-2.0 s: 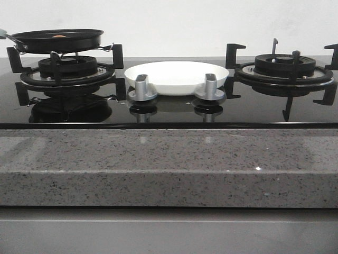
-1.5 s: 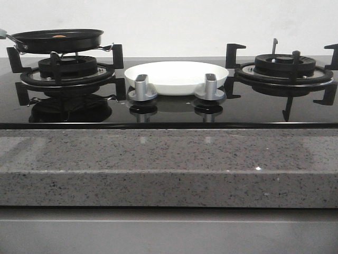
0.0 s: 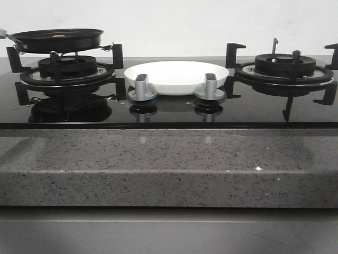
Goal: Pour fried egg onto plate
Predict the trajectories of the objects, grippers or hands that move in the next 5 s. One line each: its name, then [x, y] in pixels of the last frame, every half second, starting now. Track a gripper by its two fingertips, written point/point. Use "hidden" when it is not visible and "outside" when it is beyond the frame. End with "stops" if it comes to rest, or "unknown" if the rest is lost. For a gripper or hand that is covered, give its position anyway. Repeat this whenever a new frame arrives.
white plate: [176, 77] [176, 77] [176, 77] [176, 77] [176, 77] [176, 77] [174, 72] [178, 30] [167, 22] [171, 52] [175, 72]
robot's right gripper: outside outside [319, 3]/outside [253, 28]/[273, 30] [226, 55]/[244, 56] [221, 73]/[234, 74] [222, 65]/[223, 65] [228, 20]/[229, 20] outside [248, 38]/[250, 38] [241, 64]/[243, 64]

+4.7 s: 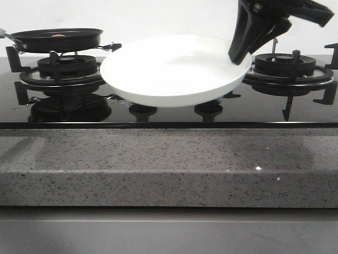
white plate: [176, 71] [175, 73] [174, 76] stops
black frying pan: [55, 41] [55, 41] [55, 41] [55, 41] [55, 41] [55, 41] [60, 34] [68, 24] [90, 9] [128, 4] [161, 8]
fried egg: [59, 38] [59, 38] [59, 38] [59, 38] [59, 38] [59, 38] [62, 32] [67, 23] [89, 8] [129, 4] [167, 19]
robot's left gripper: outside outside outside outside outside/[13, 0] [7, 31]/[14, 9] [14, 21]/[16, 11] [19, 7]/outside outside outside outside
robot's right gripper: [245, 54]/[246, 55] [241, 64]/[243, 64] stops

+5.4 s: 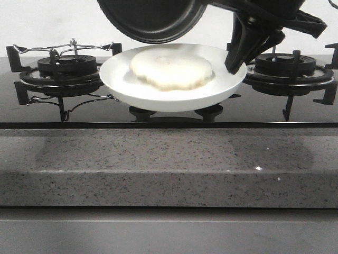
white plate: [173, 77] [173, 77] [173, 77] [173, 77] [173, 77] [173, 77] [173, 77] [173, 77] [173, 77] [174, 65] [179, 30]
black frying pan: [152, 14] [86, 2] [49, 21] [54, 34] [54, 40] stops
fried egg: [171, 68] [172, 70] [172, 70] [172, 70] [172, 70] [172, 70] [172, 70] [172, 70] [171, 70] [173, 58] [178, 24]
robot's left gripper: outside outside outside [1, 14]/[1, 6] [3, 22]/outside outside outside outside outside outside outside
robot's right gripper: [241, 64]/[243, 64] [241, 64]/[243, 64] [241, 64]/[243, 64] [241, 64]/[243, 64] [241, 64]/[243, 64] [241, 64]/[243, 64] [241, 64]/[243, 64] [241, 64]/[243, 64] [241, 64]/[243, 64] [240, 61]/[241, 61] [240, 16]/[242, 16]

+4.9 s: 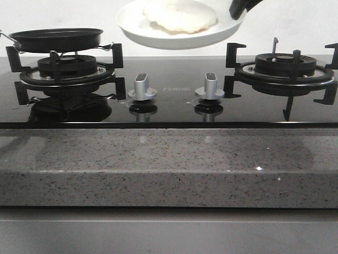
white plate: [181, 21] [172, 66] [171, 76] stops
fried egg: [180, 15] [172, 63] [170, 72] stops
robot's right gripper: [244, 13]/[245, 14] [224, 58]/[225, 59] [220, 61]/[230, 64] [236, 11]/[249, 14] outside outside outside outside outside stops

